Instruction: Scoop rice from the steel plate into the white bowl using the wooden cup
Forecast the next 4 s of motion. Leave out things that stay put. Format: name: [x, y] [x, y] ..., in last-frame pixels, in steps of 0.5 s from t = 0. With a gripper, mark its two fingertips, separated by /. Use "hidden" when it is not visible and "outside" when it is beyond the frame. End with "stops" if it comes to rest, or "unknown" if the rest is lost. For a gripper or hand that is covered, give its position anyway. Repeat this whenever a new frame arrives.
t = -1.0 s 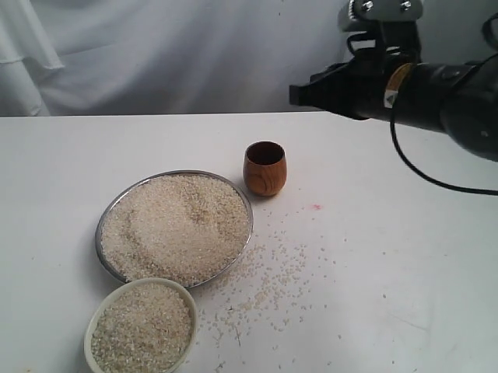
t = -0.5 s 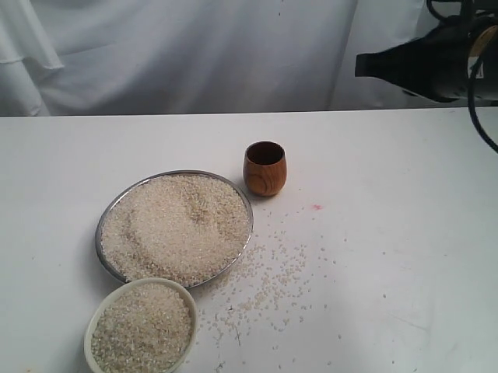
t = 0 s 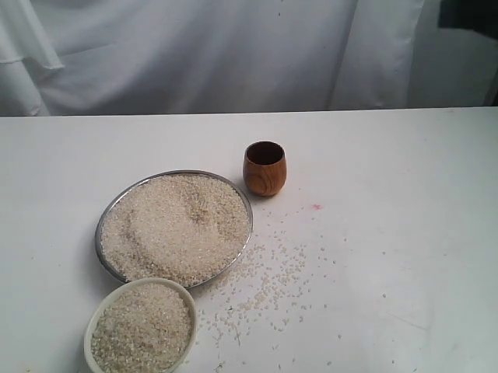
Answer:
robot's right gripper: [488, 9]/[488, 9] outside outside outside outside stops

